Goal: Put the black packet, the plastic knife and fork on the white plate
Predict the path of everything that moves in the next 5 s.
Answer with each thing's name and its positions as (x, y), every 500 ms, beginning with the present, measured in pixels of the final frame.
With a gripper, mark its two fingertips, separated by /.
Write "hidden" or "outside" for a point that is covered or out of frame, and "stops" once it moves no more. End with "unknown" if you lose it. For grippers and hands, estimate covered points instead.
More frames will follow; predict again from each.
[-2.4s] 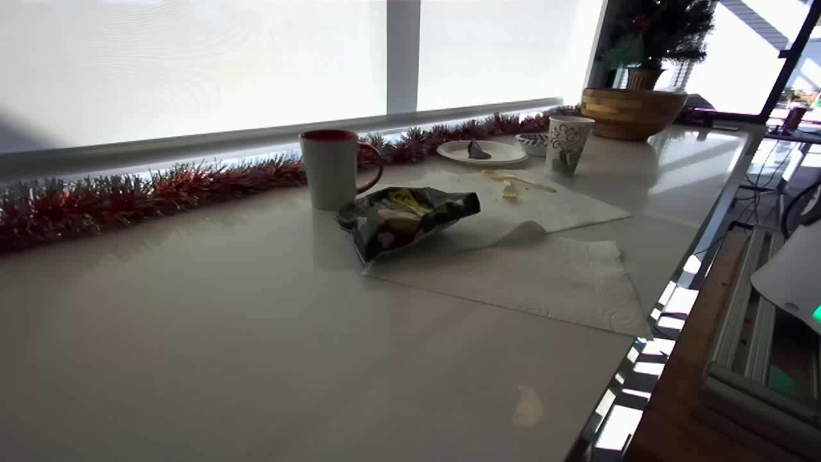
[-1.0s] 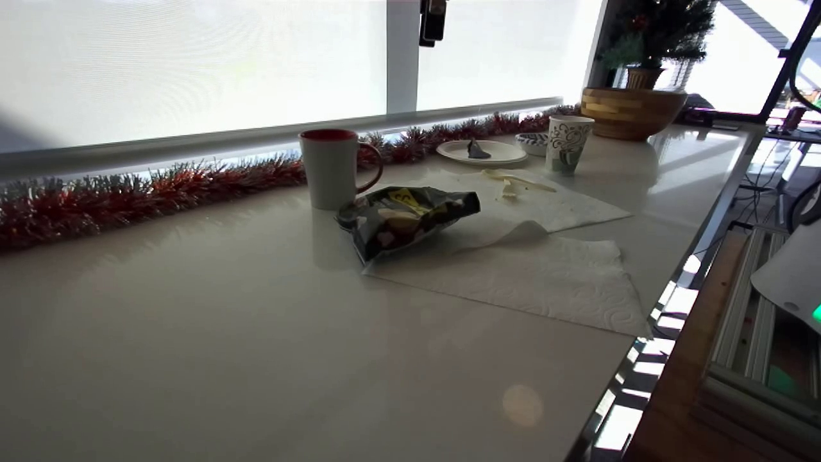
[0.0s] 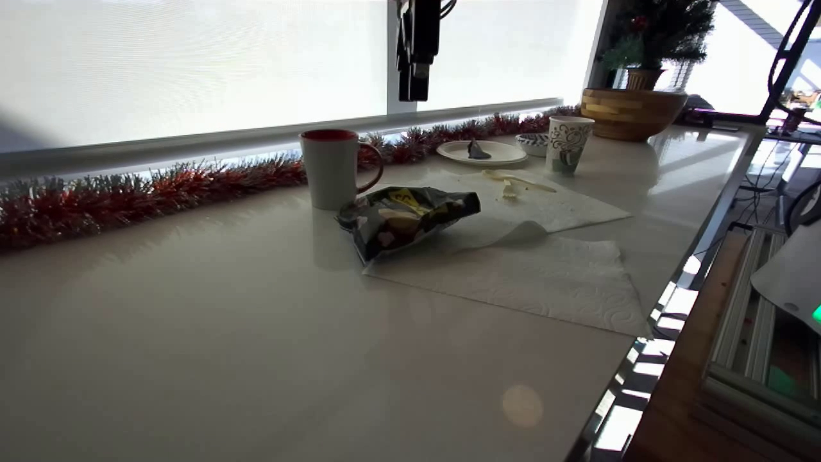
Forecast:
black snack packet: (403, 219) (403, 219) (405, 218) (419, 202) (447, 171) (497, 138) (535, 115) (515, 96) (499, 92) (489, 107) (476, 125)
gripper: (408, 100)/(418, 101) (385, 147)/(396, 153) (382, 185)/(387, 192) (390, 205)/(391, 206) (424, 153)/(424, 153) (494, 99)/(494, 98) (528, 97)/(528, 97) (514, 81)/(514, 81) (512, 76)/(512, 76) (503, 97)/(502, 97) (495, 113)/(495, 113)

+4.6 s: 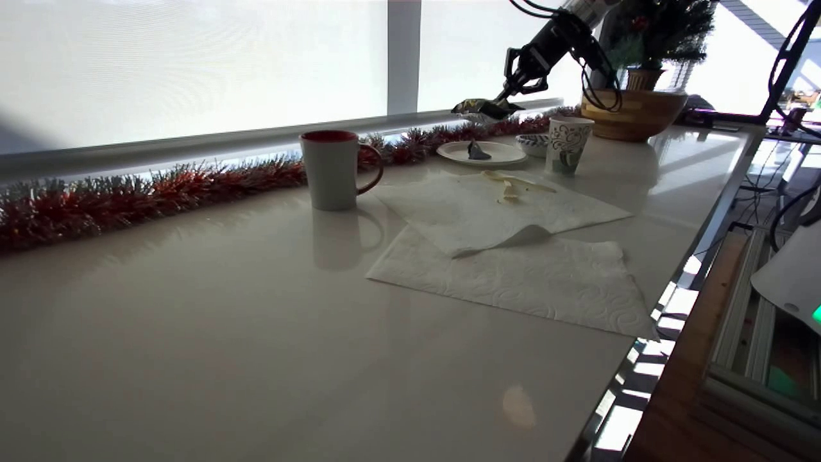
black snack packet: (488, 110) (475, 128) (478, 136) stops
gripper: (501, 100)/(501, 100) (494, 117)/(494, 116) (496, 131)/(496, 131) (505, 126)/(494, 119) (514, 92)/(488, 75) (501, 94)/(475, 81) (505, 128)/(475, 119) (509, 147)/(477, 145) (524, 161)/(492, 164) (529, 174)/(498, 176) (519, 184)/(500, 183)

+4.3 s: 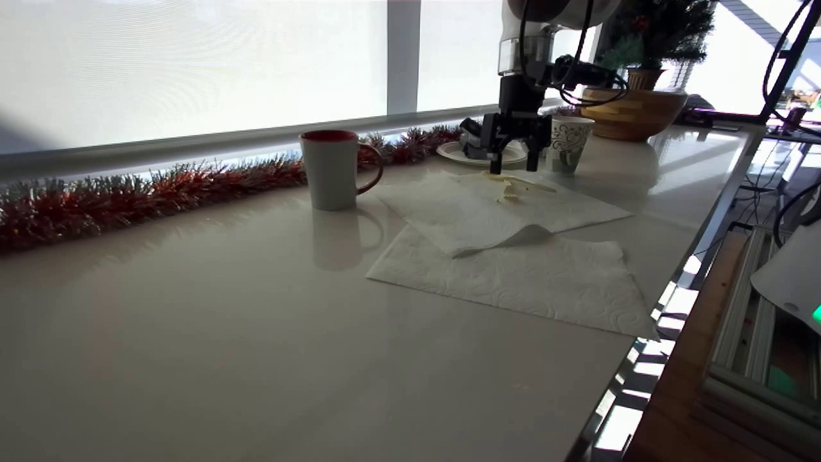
cream plastic knife: (521, 181) (515, 180) (509, 179) (505, 177) (513, 162) (521, 147) (525, 136) (520, 131) (507, 115) (499, 108) (492, 117)
cream plastic fork: (508, 189) (509, 188) (510, 187) (511, 185) (518, 169) (525, 152) (527, 141) (522, 135) (509, 120) (499, 112) (490, 121)
gripper: (530, 170)/(497, 173) (522, 182)/(501, 181) (516, 188)/(499, 187) (508, 183)/(503, 183) (508, 153)/(503, 151) (518, 144)/(512, 143) (528, 141)/(523, 139) (525, 141)/(520, 139) (512, 122)/(506, 120) (499, 107)/(494, 106) (493, 120)/(489, 119)

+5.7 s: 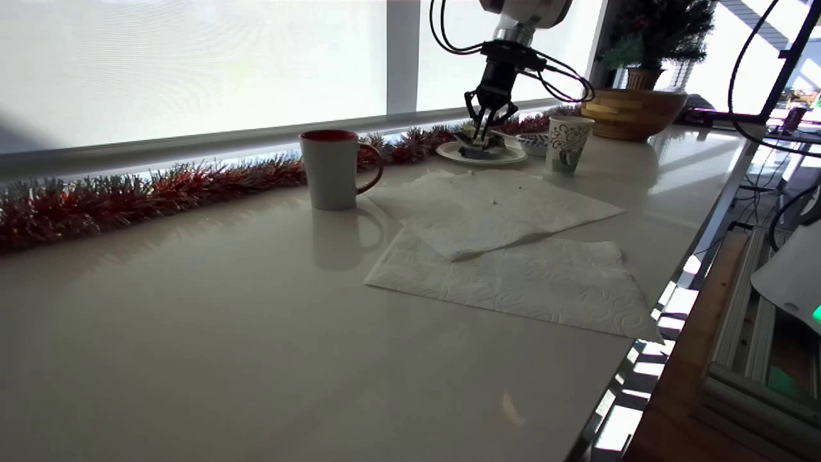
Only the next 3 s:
gripper: (482, 140)/(477, 139) (488, 145)/(470, 140) (483, 150)/(475, 148) (486, 147)/(471, 142) (499, 130)/(466, 120) (522, 119)/(486, 112) (532, 100)/(499, 101)

